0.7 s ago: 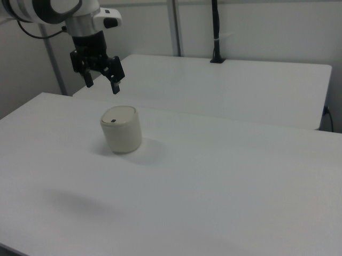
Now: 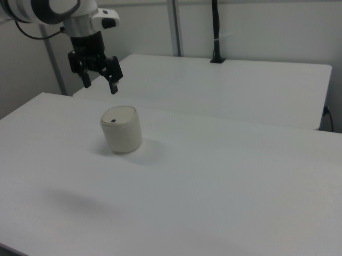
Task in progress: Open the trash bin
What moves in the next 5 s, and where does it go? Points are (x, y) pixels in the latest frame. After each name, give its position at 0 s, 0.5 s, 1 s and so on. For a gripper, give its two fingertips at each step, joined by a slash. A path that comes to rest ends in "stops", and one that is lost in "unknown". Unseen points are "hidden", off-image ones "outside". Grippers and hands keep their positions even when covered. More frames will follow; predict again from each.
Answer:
cream trash bin lid: (119, 115) (119, 115) (119, 115) (119, 115) (119, 115) (119, 115) (120, 108) (121, 100) (121, 96) stops
gripper: (115, 92)/(90, 87) (114, 92)/(89, 88) (117, 94)/(90, 93) (124, 97)/(112, 98) (118, 93)/(118, 93) (115, 106)/(115, 106) (116, 119)/(116, 119) (116, 115)/(115, 115) (112, 94)/(110, 94) (105, 95)/(86, 90) (115, 98)/(92, 92)

